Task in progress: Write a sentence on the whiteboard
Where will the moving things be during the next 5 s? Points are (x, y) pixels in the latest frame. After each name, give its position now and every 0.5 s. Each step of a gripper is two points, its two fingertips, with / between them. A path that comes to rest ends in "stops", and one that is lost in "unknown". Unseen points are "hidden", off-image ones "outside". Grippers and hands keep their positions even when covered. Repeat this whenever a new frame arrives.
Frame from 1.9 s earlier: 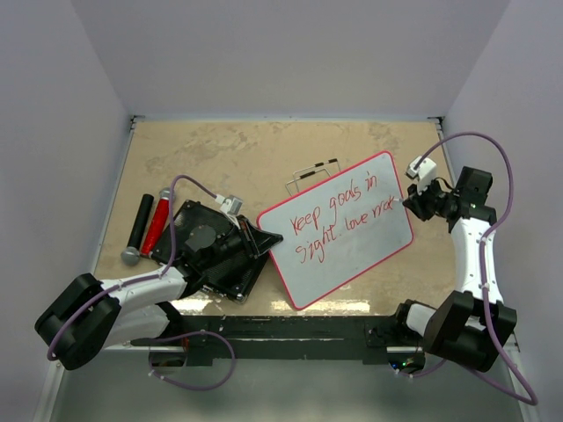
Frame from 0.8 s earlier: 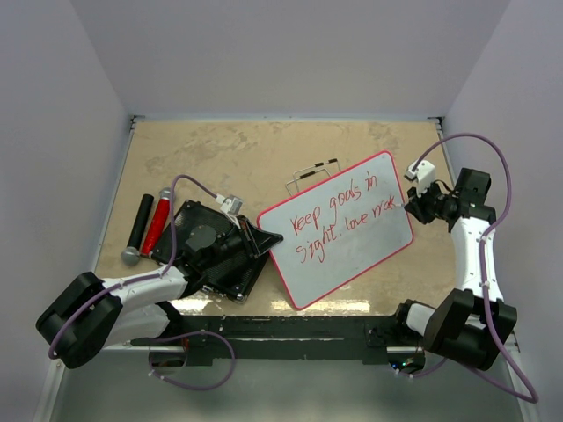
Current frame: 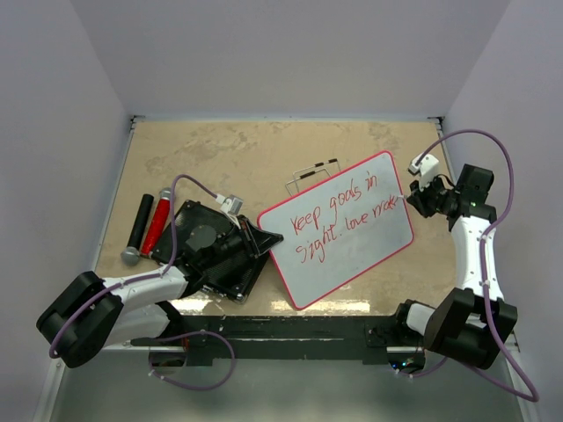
red-framed whiteboard: (337, 229) (337, 229) (337, 229) (337, 229) (337, 229) (337, 229) (337, 229) (338, 229) (339, 229) (340, 229) (347, 223)
white marker pen: (416, 200) (414, 202) (416, 203) (417, 199) (418, 197) (417, 198) (416, 202) (416, 206) (415, 204) (394, 206) (391, 207)
robot's left gripper: (281, 237)/(281, 237) (281, 237)/(281, 238) (281, 237)/(281, 238) (281, 237)/(281, 238) (281, 238)/(281, 238) (281, 238)/(281, 238) (281, 238)/(281, 238) (281, 238)/(282, 238) (282, 238)/(283, 238) (283, 234)/(283, 235) (292, 223)/(292, 223)
robot's right gripper: (409, 198)/(412, 196) (406, 202)/(409, 200) (409, 204)/(412, 201) (411, 199)/(413, 196) (411, 196)/(414, 194) (409, 198)/(412, 196) (412, 200)/(415, 198) (407, 206)/(410, 204) (405, 200)/(407, 197) (390, 206)/(392, 203) (388, 206)/(390, 203)

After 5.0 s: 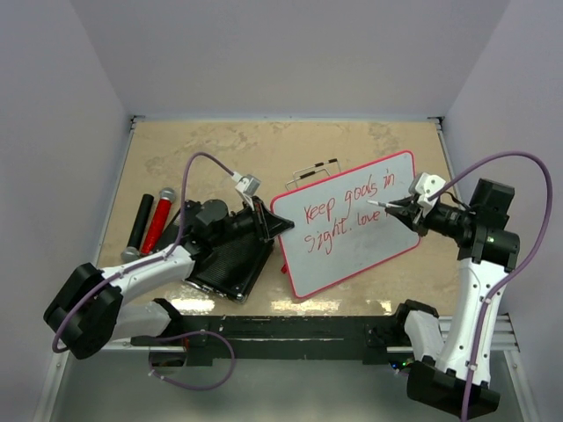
red-framed whiteboard: (347, 223) (351, 213) (349, 193) (347, 166) (337, 146) (321, 143) (318, 150) (314, 158) (310, 162) (308, 163) (306, 165)
robot's left gripper: (292, 223)/(292, 223) (300, 208)/(301, 208) (297, 186)/(297, 186) (297, 154)/(298, 154) (281, 141)/(281, 140) (270, 140)/(270, 140) (263, 147)/(263, 147) (259, 156)/(260, 157) (251, 165)/(255, 167) (245, 161)/(255, 167) (225, 142)/(247, 151)

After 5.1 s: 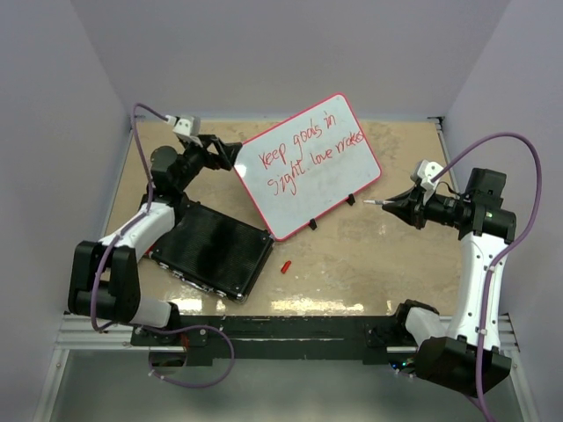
white marker pen: (387, 203) (386, 206) (385, 208) (385, 209) (385, 209) (385, 209) (364, 219) (334, 235) (321, 242) stops
red marker cap: (286, 266) (286, 266) (286, 266) hidden hidden hidden hidden (295, 261) stops
robot's left gripper: (214, 136)/(239, 143) (223, 154)/(245, 159) (280, 248)/(291, 256) (283, 262)/(291, 266) (285, 265)/(290, 268) (286, 265)/(289, 267) (289, 264)/(291, 267) (293, 261)/(295, 264) (300, 257)/(301, 260) stops
robot's right gripper: (384, 204)/(386, 201) (383, 208)/(384, 204) (382, 210)/(384, 207) (382, 211)/(383, 208) (382, 211)/(383, 208) (381, 211)/(383, 208) (361, 218)/(362, 215) (325, 246)/(324, 243) (319, 242)/(318, 239) stops

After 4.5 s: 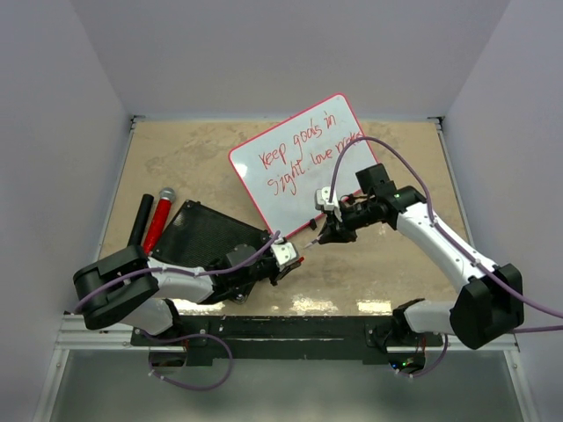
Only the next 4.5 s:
white marker pen: (321, 238) (320, 240) (319, 243) (319, 243) (320, 240) (322, 234) (322, 237) (327, 246) (334, 251) (334, 252)
red marker cap: (298, 261) (296, 260) (298, 259) (300, 258) (302, 257) hidden hidden (314, 251) stops
robot's left gripper: (299, 259)/(300, 262) (298, 258)/(299, 261) (299, 256)/(301, 259) (302, 255)/(304, 258) (305, 251)/(306, 254) (308, 245)/(309, 249) (292, 228)/(302, 250) (241, 203)/(267, 223) (204, 166)/(230, 174) (202, 182)/(228, 192)
robot's right gripper: (319, 240)/(319, 237) (320, 242)/(319, 239) (318, 246)/(317, 243) (315, 249)/(315, 246) (314, 248)/(314, 244) (314, 244)/(313, 240) (316, 242)/(315, 238) (331, 242)/(334, 221) (376, 177)/(410, 154) (405, 152)/(447, 152)

